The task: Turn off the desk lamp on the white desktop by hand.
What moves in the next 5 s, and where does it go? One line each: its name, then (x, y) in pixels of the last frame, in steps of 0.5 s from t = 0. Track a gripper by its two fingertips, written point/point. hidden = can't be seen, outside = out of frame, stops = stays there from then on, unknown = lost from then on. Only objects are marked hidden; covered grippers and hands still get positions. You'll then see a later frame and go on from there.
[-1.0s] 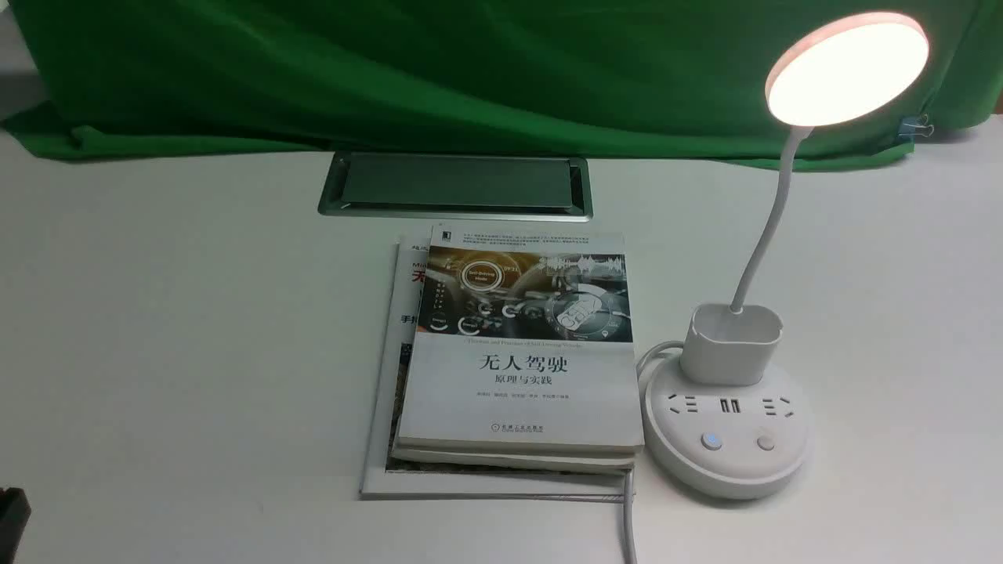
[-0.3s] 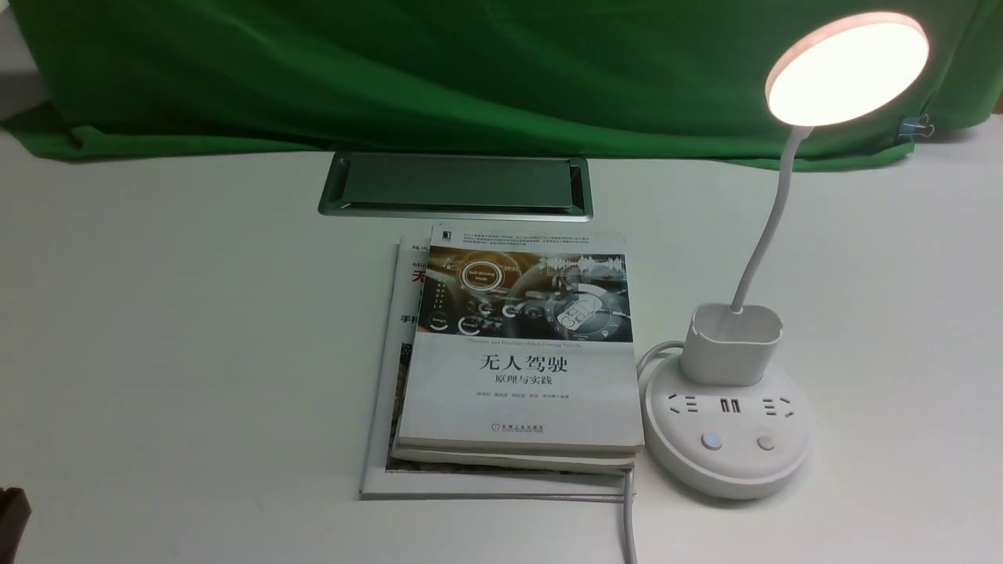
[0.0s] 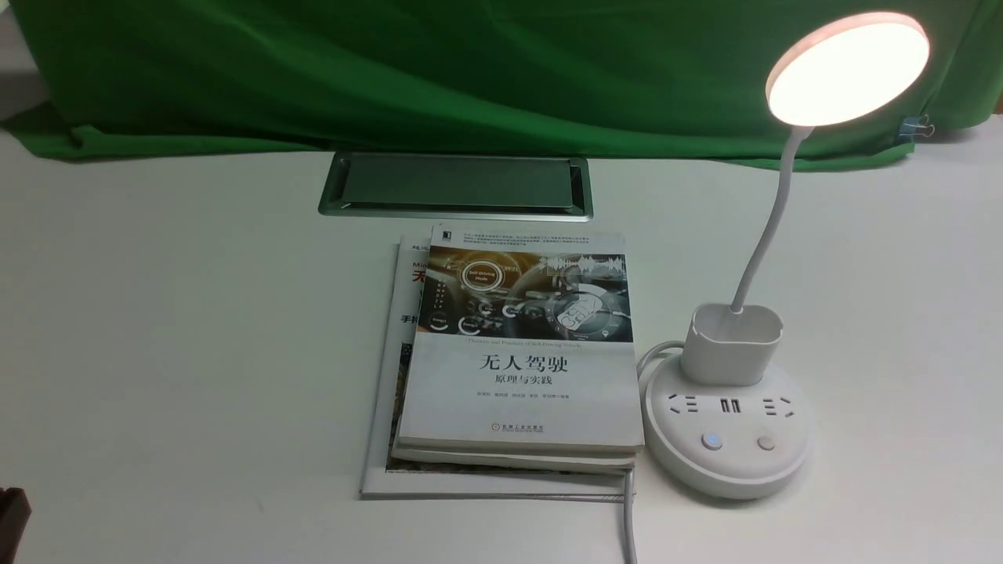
robot's right gripper: outside outside (977, 443)/(985, 442) (779, 433)/(783, 432) (759, 428)/(763, 428) (750, 424)/(754, 423) (859, 424)/(864, 423) (971, 365)/(977, 364) outside outside outside

